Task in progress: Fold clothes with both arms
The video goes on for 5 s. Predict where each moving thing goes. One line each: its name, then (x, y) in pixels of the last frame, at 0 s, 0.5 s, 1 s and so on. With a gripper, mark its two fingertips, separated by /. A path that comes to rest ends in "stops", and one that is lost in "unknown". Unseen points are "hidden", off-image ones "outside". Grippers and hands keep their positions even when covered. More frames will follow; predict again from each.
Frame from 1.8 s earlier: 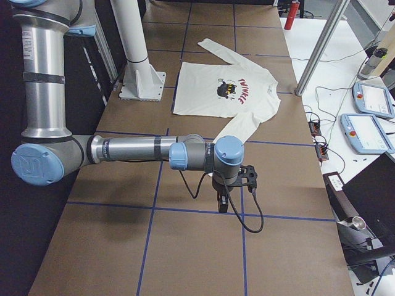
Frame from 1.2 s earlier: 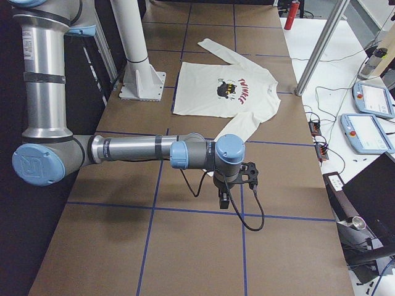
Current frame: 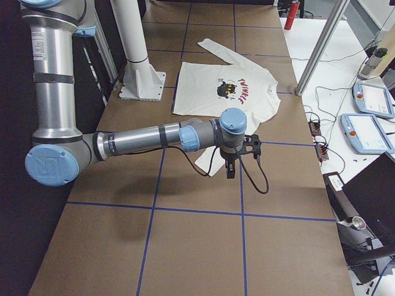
robot's right gripper: (228, 156)/(230, 176) (222, 146)/(223, 163) (209, 152)/(208, 168) (205, 159)/(204, 175) (204, 161)/(203, 177) (203, 163)/(202, 178) (203, 165)/(202, 176) (203, 165)/(203, 167) (207, 156)/(207, 156) (225, 129)/(225, 129) (254, 90)/(254, 91)

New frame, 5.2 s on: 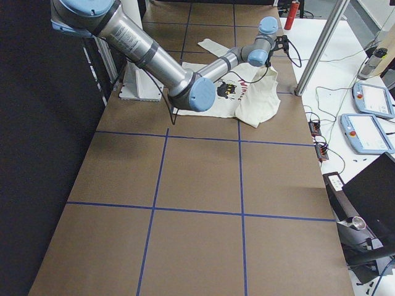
robot's left gripper: outside outside outside outside outside outside/(236, 1) (225, 14)/(228, 18) (209, 34)/(215, 38) (203, 38)/(209, 43) stops
robot's right gripper: (264, 73)/(264, 73) (249, 57)/(249, 58) (240, 58)/(240, 58) (242, 53)/(243, 56) (246, 45)/(247, 56) (248, 55)/(248, 66) (255, 70)/(256, 81) (259, 88)/(261, 100) stops

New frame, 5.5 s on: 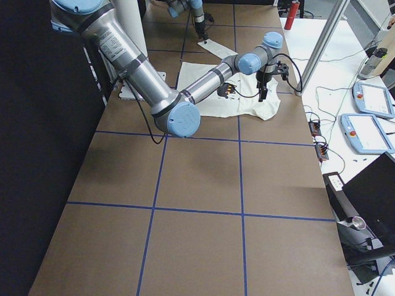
robot's left gripper: (201, 39)/(206, 44) (201, 41)/(205, 44) (201, 41)/(205, 44) (202, 42)/(204, 44) (203, 43)/(203, 44) (209, 42)/(209, 42) (228, 37)/(228, 37) (246, 40)/(246, 40) (262, 41)/(262, 41) (262, 57)/(262, 57) (256, 88)/(258, 88)
robot's right gripper: (258, 89)/(260, 101) (258, 89)/(260, 101) (258, 89)/(260, 101) (258, 90)/(260, 102) (258, 90)/(260, 103) (256, 96)/(258, 109) (248, 111)/(249, 124) (238, 123)/(238, 138) (236, 127)/(236, 141) stops

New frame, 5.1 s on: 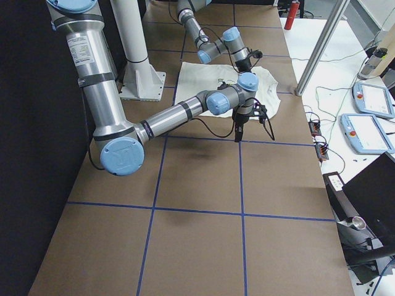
robot's left gripper: (256, 89)/(257, 90) (250, 86)/(254, 89) (244, 71)/(246, 76) (234, 48)/(233, 54) (232, 41)/(229, 46) (232, 40)/(230, 45) (232, 39)/(230, 45) (232, 40)/(230, 45) (224, 45)/(224, 50) (196, 55)/(198, 60) (184, 58)/(186, 64)
robot's right gripper: (237, 127)/(237, 141) (236, 122)/(237, 136) (224, 108)/(223, 122) (201, 107)/(198, 119) (183, 105)/(179, 117) (176, 107)/(173, 118) (175, 111)/(173, 117) (175, 114)/(175, 114) (178, 109)/(178, 110) (180, 102)/(180, 103) (180, 100)/(180, 100)

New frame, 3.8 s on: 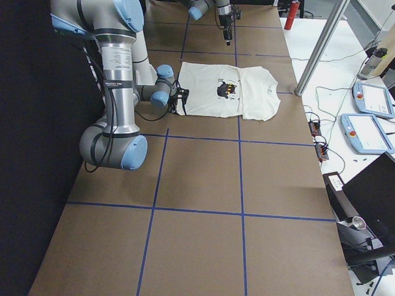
white long-sleeved printed shirt: (226, 91) (227, 91) (227, 91) (228, 91) (228, 91) (228, 91) (225, 90) (221, 90) stops
robot's left gripper: (229, 41)/(228, 47) (205, 53)/(206, 58) (185, 58)/(187, 64) (184, 58)/(186, 64) (183, 59)/(185, 65) (183, 61)/(185, 66) (184, 64)/(184, 64) (183, 61)/(183, 61) (176, 54)/(176, 54) (165, 50)/(165, 50) (172, 48)/(172, 48)
robot's right gripper: (177, 111)/(176, 111) (180, 105)/(180, 105) (180, 100)/(180, 101) (181, 100)/(180, 100) (181, 100)/(181, 100) (182, 100)/(182, 100) (182, 100)/(182, 100) (182, 100)/(182, 101) (171, 100)/(171, 100) (157, 97)/(157, 98) (174, 95)/(174, 95)

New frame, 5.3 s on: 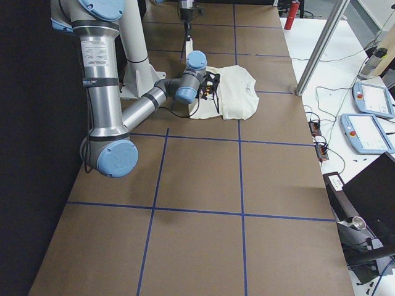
white long-sleeved printed shirt: (221, 90) (225, 90) (230, 89) stops
robot's left gripper: (186, 42)/(186, 42) (208, 43)/(209, 43) (232, 50)/(232, 50) (241, 58)/(241, 58) (243, 59)/(243, 59) (244, 59)/(244, 59) (243, 58)/(245, 60) (241, 54)/(246, 58) (239, 50)/(244, 55) stops
robot's right gripper: (194, 93)/(194, 93) (226, 92)/(226, 92) (248, 96)/(248, 96) (254, 105)/(254, 106) (256, 108)/(256, 108) (255, 107)/(255, 107) (255, 105)/(254, 108) (251, 97)/(248, 110) (227, 104)/(225, 117) (218, 109)/(216, 121) (214, 112)/(214, 116)

